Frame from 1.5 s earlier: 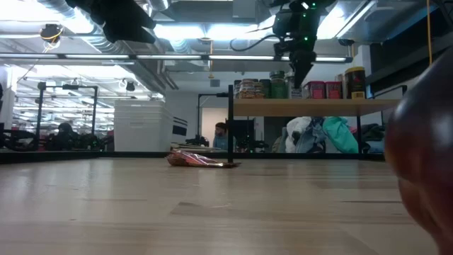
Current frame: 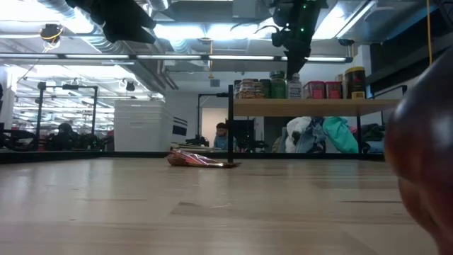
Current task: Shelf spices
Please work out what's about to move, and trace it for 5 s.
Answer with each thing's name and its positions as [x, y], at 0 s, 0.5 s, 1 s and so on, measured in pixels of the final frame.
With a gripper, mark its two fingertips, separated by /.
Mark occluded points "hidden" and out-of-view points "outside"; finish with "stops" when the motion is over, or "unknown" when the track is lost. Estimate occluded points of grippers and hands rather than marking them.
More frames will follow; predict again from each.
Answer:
robot's right gripper: [288, 79]/[291, 79] [286, 81]/[289, 81] [287, 81]/[289, 81] [287, 80]/[288, 80] [293, 71]/[296, 72] [296, 80]/[299, 81] stops

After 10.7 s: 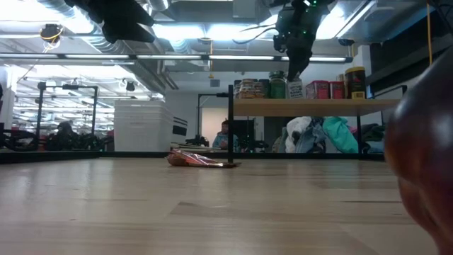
robot's right gripper: [289, 81]/[291, 83] [289, 81]/[291, 83] [289, 80]/[291, 84] [289, 73]/[292, 76] [287, 50]/[290, 57] [300, 55]/[302, 58] [314, 76]/[315, 67] [311, 70]/[314, 60] [297, 66]/[304, 62] [292, 67]/[301, 68] [287, 78]/[296, 79]

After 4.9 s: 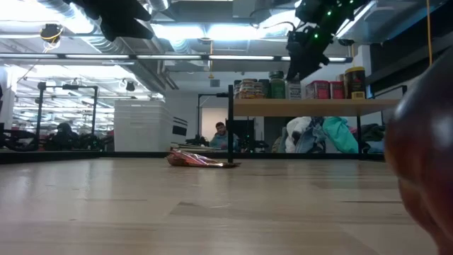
robot's left gripper: [153, 35]/[150, 19] [153, 36]/[150, 19] [153, 36]/[150, 19] [153, 36]/[150, 19] [153, 36]/[150, 19] [153, 35]/[151, 18] [153, 35]/[151, 18] [153, 35]/[151, 18] [153, 37]/[150, 20] [156, 46]/[153, 33] [155, 41]/[146, 26]
robot's right gripper: [288, 80]/[297, 81] [283, 74]/[293, 76] [282, 80]/[292, 81] [283, 81]/[291, 82] [286, 82]/[295, 83] [288, 82]/[298, 84] [286, 81]/[299, 85] [284, 74]/[300, 78] [287, 46]/[300, 55] [264, 31]/[270, 42] outside/[252, 19]

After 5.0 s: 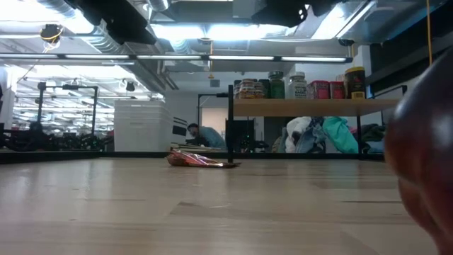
orange taco mix pouch: [200, 159] [200, 159] [200, 159] [201, 160] [200, 161] [198, 163] [198, 163] [198, 163] [197, 163] [202, 152] [219, 108]
robot's left gripper: [155, 41]/[146, 26] [162, 53]/[154, 41] [177, 98]/[179, 97] [189, 134]/[192, 138] [185, 156]/[186, 157] [178, 147]/[176, 141] [187, 147]/[187, 144] [185, 173]/[187, 172] [188, 173]/[191, 172] [191, 159]/[192, 156] [191, 89]/[191, 78]
robot's right gripper: outside/[252, 19] [261, 6]/[253, 25] [246, 117]/[246, 109] [230, 154]/[236, 140] [229, 154]/[236, 139] [230, 155]/[236, 139] [235, 159]/[229, 150] [227, 169]/[229, 151] [228, 168]/[225, 153] [226, 155]/[226, 154] [243, 87]/[243, 87]

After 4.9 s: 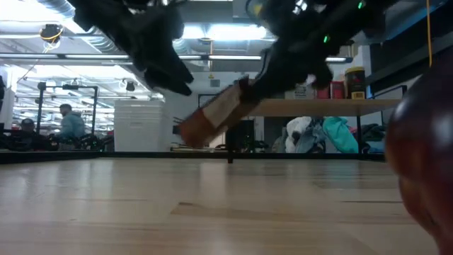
orange taco mix pouch: [218, 113] [224, 87] [237, 99] [241, 113] [238, 121] [237, 127] [236, 127] [237, 127] [244, 131] [249, 133] [251, 133]
robot's left gripper: [192, 95]/[193, 84] [190, 113]/[189, 103] [198, 149]/[200, 142] [217, 129]/[220, 118] [219, 155]/[223, 149] [216, 160]/[219, 154] [215, 160]/[219, 155] [219, 156]/[216, 143] [232, 147]/[234, 135] [244, 137]/[249, 125] [234, 149]/[238, 142]
robot's right gripper: [239, 102]/[239, 102] [244, 65]/[244, 65] [240, 74]/[240, 74] [245, 88]/[245, 88] [232, 89]/[232, 89] [234, 112]/[233, 111] [253, 78]/[249, 77] [259, 113]/[260, 113] [231, 105]/[235, 104] [270, 76]/[272, 79] [264, 80]/[272, 90]

